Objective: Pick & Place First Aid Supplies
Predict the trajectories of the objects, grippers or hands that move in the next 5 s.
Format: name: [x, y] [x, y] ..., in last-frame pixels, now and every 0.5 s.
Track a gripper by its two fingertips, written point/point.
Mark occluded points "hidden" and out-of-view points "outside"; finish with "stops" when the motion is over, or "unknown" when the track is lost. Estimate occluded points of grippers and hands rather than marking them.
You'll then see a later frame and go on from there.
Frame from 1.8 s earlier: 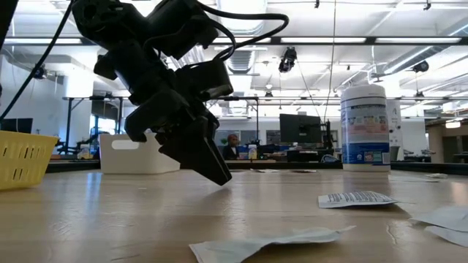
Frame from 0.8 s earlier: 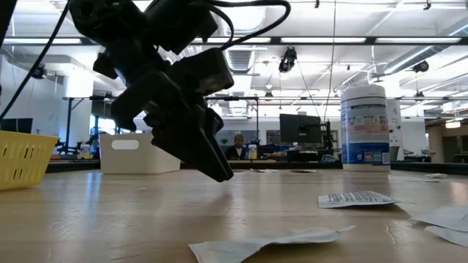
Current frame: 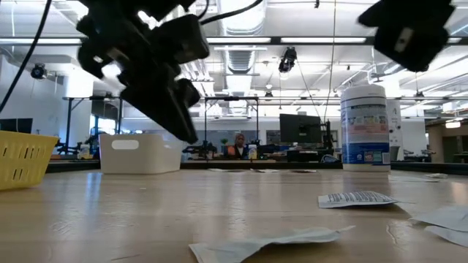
white wrinkled packet: [267, 241] [267, 241] [267, 241] [267, 241] [263, 238] [242, 216] [218, 198] [204, 192] [201, 190] [199, 189] [196, 188]
robot's left gripper: [191, 137]/[185, 135] [156, 138]/[147, 135] [137, 143]/[127, 140] [166, 136]/[161, 137] [170, 122]/[168, 125] [175, 98]/[173, 98] [166, 114]/[165, 111] [170, 126]/[169, 120] [178, 142]/[180, 132] [178, 167]/[181, 153] [176, 189]/[180, 176]
robot's right gripper: outside/[365, 22] [307, 41]/[303, 47] [316, 160]/[315, 160] [312, 205]/[311, 205] [312, 238]/[311, 238] [271, 236]/[271, 236] [239, 228]/[239, 228] [222, 216]/[222, 216] [221, 214]/[221, 214] [220, 213]/[220, 213] [218, 211]/[218, 211]

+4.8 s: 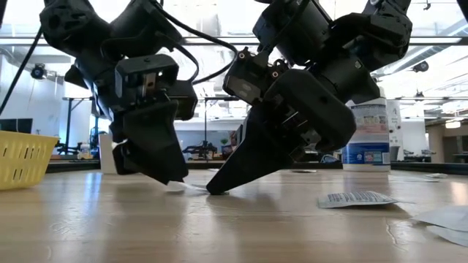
white wrinkled packet: [197, 188] [195, 188] [194, 187] [191, 186] [189, 184] [180, 162] [128, 117] [47, 100] [5, 122] hidden hidden
robot's left gripper: [176, 189]/[181, 177] [169, 191]/[173, 176] [174, 187]/[177, 177] [179, 182]/[179, 181] [176, 182]/[176, 182] [165, 164]/[165, 164] [116, 110]/[116, 110] [29, 89]/[29, 89] outside outside outside
robot's right gripper: [218, 211]/[218, 211] [218, 211]/[218, 211] [217, 209]/[217, 209] [210, 204]/[210, 204] [201, 196]/[202, 196] [231, 150]/[231, 153] [280, 129]/[280, 132] [285, 141]/[285, 144] [281, 139]/[281, 142] stops

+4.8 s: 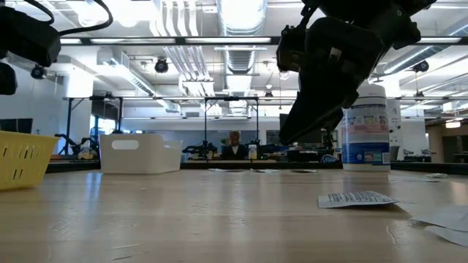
white packet with printed text: [357, 199] [357, 199] [357, 199] [357, 199] [357, 199] [357, 199] [357, 199] [357, 199] [357, 199] [351, 199] [320, 194]
robot's left gripper: outside outside [50, 51]/[36, 34] [133, 42]/[125, 33] [179, 59]/[174, 53] [207, 56]/[206, 51] [208, 51]/[204, 44] [197, 70]/[194, 62] [194, 61]/[189, 51] [199, 64]/[194, 53] [226, 105]/[223, 100]
robot's right gripper: [281, 138]/[282, 142] [282, 135]/[284, 140] [298, 121]/[297, 126] [316, 112]/[315, 118] [330, 98]/[331, 105] outside/[306, 7] [334, 46]/[333, 51] [336, 96]/[335, 99] [342, 108]/[336, 113] [375, 181]/[361, 179] [325, 194]/[324, 193]

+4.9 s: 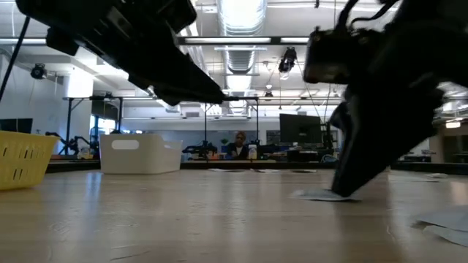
white packet with printed text: [326, 195] [295, 190] [276, 188] [276, 188] [274, 188] [269, 188] [269, 188] [269, 188] [266, 186] [263, 185] [261, 185]
robot's left gripper: [219, 96]/[215, 90] [238, 139]/[239, 137] [253, 152]/[253, 150] [260, 162]/[260, 160] [257, 184]/[258, 183] [254, 181]/[255, 180] [253, 184]/[253, 183] [252, 185]/[253, 184] [253, 183]/[254, 182] [254, 183]/[256, 180] [253, 182]/[257, 178]
robot's right gripper: [343, 198]/[339, 196] [289, 185]/[291, 185] [275, 175]/[277, 176] [306, 146]/[307, 147] [298, 156]/[299, 157] [298, 183]/[303, 187] [292, 182]/[306, 195] [289, 172]/[303, 190] [278, 178]/[294, 193] [271, 180]/[285, 194] [267, 177]/[281, 191]

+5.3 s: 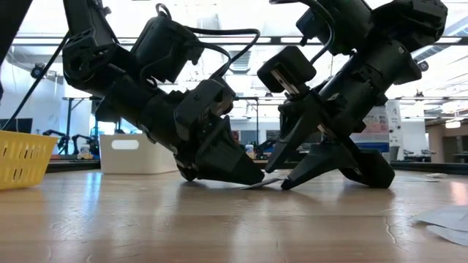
white packet with printed text: [260, 184] [262, 183] [310, 161] [393, 111] hidden hidden hidden hidden hidden hidden hidden
robot's left gripper: [254, 182]/[258, 177] [255, 180]/[258, 176] [257, 162]/[260, 157] [252, 156]/[254, 151] [248, 148]/[250, 143] [245, 149]/[247, 145] [245, 149]/[247, 144] [245, 149]/[247, 144] [245, 149]/[247, 145] [243, 126]/[243, 120] [253, 102]/[250, 94]
robot's right gripper: [266, 177]/[280, 190] [272, 183]/[273, 184] [293, 157]/[293, 157] [409, 102]/[409, 102] outside outside outside outside outside outside outside

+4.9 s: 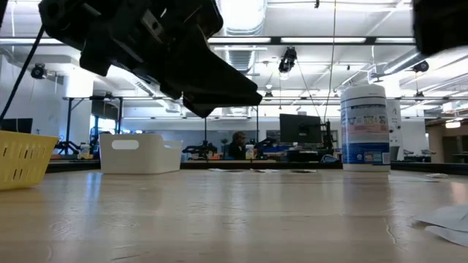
white flat packet: [452, 218] [452, 218] [452, 218] [452, 218] [452, 218] [451, 218] [450, 218] [448, 219] [451, 219] [438, 206] [391, 176]
white curved packet: [457, 236] [457, 236] [457, 236] [457, 236] [457, 236] [457, 236] [457, 236] [456, 237] [456, 237] [447, 233] [424, 223]
robot's left gripper: [255, 99]/[252, 90] [244, 120]/[241, 114] [243, 121]/[240, 115] [241, 124]/[237, 118] [241, 125]/[237, 119] [240, 126]/[236, 120] [240, 126]/[236, 120] [240, 127]/[236, 121] [239, 128]/[235, 122] [231, 138]/[227, 133] [234, 133]/[231, 127]
robot's right gripper: outside [463, 139]/outside outside [425, 131]/[443, 160] [455, 153]/outside outside outside outside outside outside [425, 152]/[425, 152]

